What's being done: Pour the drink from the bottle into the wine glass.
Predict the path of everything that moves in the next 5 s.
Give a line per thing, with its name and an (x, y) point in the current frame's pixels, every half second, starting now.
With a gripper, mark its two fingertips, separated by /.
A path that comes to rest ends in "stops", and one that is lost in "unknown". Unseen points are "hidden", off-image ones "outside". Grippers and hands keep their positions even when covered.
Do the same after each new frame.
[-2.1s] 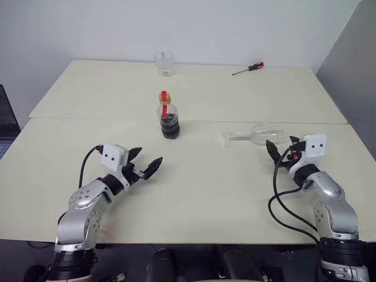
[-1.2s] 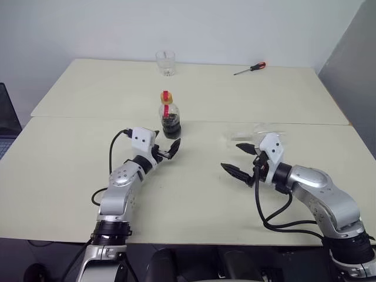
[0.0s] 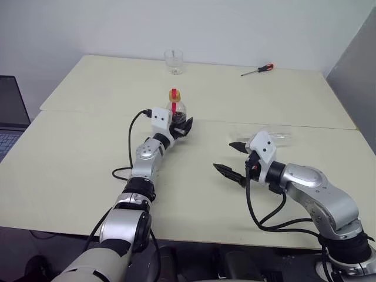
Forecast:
plastic bottle of dark drink: (177, 115) (192, 117) (211, 126) (214, 127) (216, 128) (217, 129) (218, 131) (227, 134) (228, 136) (228, 138) (227, 140)
yellow bottle cap: (175, 95) (191, 97) (214, 106) (217, 106) (220, 106) (221, 106) (222, 106) (234, 110) (236, 113) (238, 116) (236, 118)
left gripper: (170, 113)/(193, 117) (185, 115)/(204, 119) (206, 123)/(221, 129) (208, 124)/(223, 130) (211, 125)/(225, 131) (214, 126)/(227, 133) (224, 129)/(230, 137) (234, 133)/(239, 142) (234, 135)/(238, 144) (234, 137)/(238, 146) (233, 139)/(237, 148)
right gripper: (213, 164)/(229, 144) (220, 135)/(242, 122) (228, 105)/(256, 98) (223, 105)/(250, 100) (217, 106)/(244, 101) (221, 110)/(248, 104) (240, 119)/(268, 111) (230, 119)/(260, 113) (227, 116)/(257, 113) (224, 114)/(253, 112) (222, 115)/(248, 112)

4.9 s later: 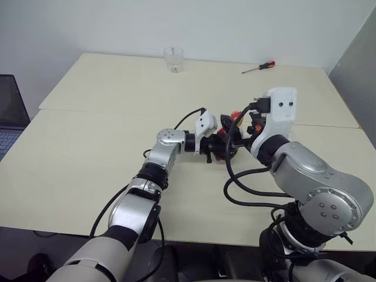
plastic bottle of dark drink: (227, 140) (227, 139) (229, 138) (228, 139) (223, 140) (219, 142) (226, 141) (231, 139) (236, 137) stops
yellow bottle cap: (236, 118) (237, 117) (239, 116) (237, 117) (231, 118) (225, 119) (233, 118) (242, 118) (244, 117) stops
left gripper: (233, 139)/(237, 148) (233, 138)/(236, 147) (233, 138)/(236, 147) (232, 138)/(236, 147) (228, 138)/(233, 147) (225, 139)/(230, 147) (232, 138)/(238, 146) (237, 136)/(242, 145) (241, 135)/(244, 144) stops
right gripper: (221, 115)/(250, 112) (226, 115)/(244, 112) (229, 111)/(243, 108) (227, 113)/(241, 109) (222, 120)/(229, 110) (217, 127)/(217, 112) (230, 113)/(247, 92) (227, 104)/(257, 97) (230, 106)/(261, 106) (236, 111)/(265, 112) (239, 114)/(252, 112)

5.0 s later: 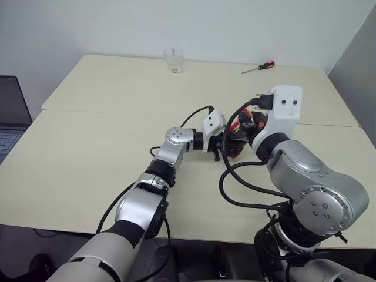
plastic bottle of dark drink: (236, 137) (233, 133) (214, 139) (216, 141) (236, 137) (238, 136) (240, 136) (242, 136) (243, 135) (241, 134) (239, 133)
yellow bottle cap: (246, 116) (241, 111) (218, 117) (219, 120) (240, 115) (243, 115) (246, 115) (248, 114) (250, 113) (251, 112) (246, 111)
left gripper: (241, 135)/(246, 143) (239, 131)/(244, 139) (219, 135)/(225, 144) (220, 138)/(226, 147) (242, 135)/(247, 144) (244, 135)/(249, 143) (246, 134)/(251, 142) (248, 133)/(252, 142) (248, 132)/(253, 140) (247, 132)/(251, 140) (244, 130)/(248, 139)
right gripper: (239, 114)/(252, 112) (234, 109)/(243, 103) (214, 118)/(216, 108) (216, 122)/(216, 112) (220, 116)/(230, 95) (230, 103)/(253, 86) (232, 103)/(259, 96) (234, 105)/(264, 105) (238, 105)/(267, 105) (241, 112)/(270, 108) (227, 118)/(254, 110)

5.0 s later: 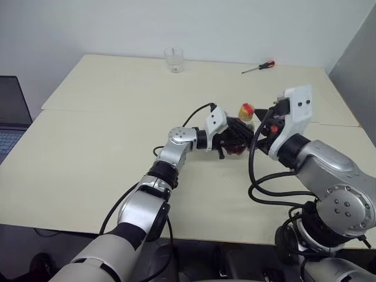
plastic bottle of dark drink: (239, 133) (239, 133) (240, 132) (240, 132) (239, 131) (240, 125) (219, 120) (182, 116) (158, 105) (135, 101) (120, 110)
yellow bottle cap: (246, 111) (246, 111) (247, 110) (256, 138) (271, 186) (244, 212) (222, 201) (242, 196) (252, 208) (256, 212) (256, 212)
left gripper: (244, 130)/(248, 139) (244, 130)/(248, 139) (245, 130)/(250, 139) (244, 130)/(249, 138) (243, 129)/(248, 137) (240, 122)/(246, 129) (216, 117)/(225, 124) (176, 113)/(190, 118) (152, 103)/(167, 107) (126, 100)/(143, 102) (111, 109)/(128, 110)
right gripper: (227, 118)/(254, 110) (226, 110)/(254, 105) (231, 103)/(259, 100) (235, 103)/(258, 100) (240, 105)/(255, 102) (246, 102)/(256, 101) (259, 88)/(276, 88) (272, 76)/(300, 75) (256, 95)/(281, 88) (231, 125)/(251, 110) (215, 141)/(233, 122)

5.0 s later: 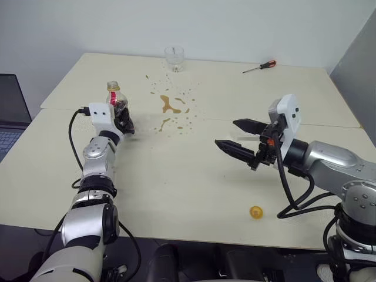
plastic bottle of dark drink: (120, 110) (116, 118) (116, 118) (120, 118) (115, 119) stops
clear wine glass: (263, 136) (263, 136) (263, 136) (263, 136) (261, 135) (261, 135) (261, 135) (258, 129) (225, 116) (186, 109) (195, 116)
left gripper: (111, 109)/(128, 110) (107, 116)/(130, 116) (102, 129)/(128, 129) (115, 149)/(139, 152) (158, 142)/(176, 155) (164, 135)/(182, 150) (165, 135)/(182, 150) (163, 133)/(180, 148) (158, 137)/(176, 152) (153, 143)/(171, 157) (152, 134)/(171, 148)
right gripper: (215, 141)/(233, 122) (213, 141)/(231, 122) (217, 140)/(233, 122) (227, 140)/(243, 128) (240, 129)/(248, 129) (244, 120)/(253, 138) (242, 123)/(249, 142) (247, 127)/(258, 118) (218, 124)/(226, 118) (184, 123)/(192, 119) (192, 126)/(199, 125)

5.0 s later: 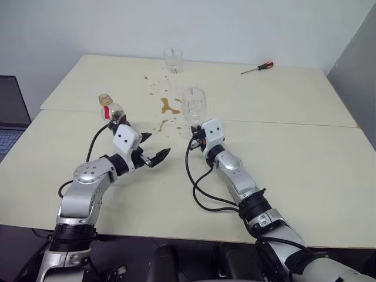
plastic bottle of dark drink: (115, 119) (115, 119) (115, 119) (115, 119) (115, 119) (116, 119) (125, 113) (152, 90) (174, 79) (171, 80) (169, 79)
left gripper: (152, 134)/(171, 148) (141, 126)/(162, 139) (123, 129)/(146, 137) (105, 131)/(131, 134) (102, 126)/(129, 127) (110, 118)/(134, 120) (119, 110)/(139, 112) (146, 86)/(161, 91) (172, 70)/(182, 81) (172, 69)/(179, 84) (170, 68)/(176, 83)
right gripper: (192, 126)/(199, 125) (188, 144)/(200, 138) (203, 131)/(216, 116) (218, 118)/(232, 94) (220, 121)/(233, 94) (218, 126)/(232, 99) (226, 130)/(241, 104) (234, 140)/(255, 117) (223, 151)/(244, 129) (220, 151)/(241, 129) (220, 152)/(241, 129)

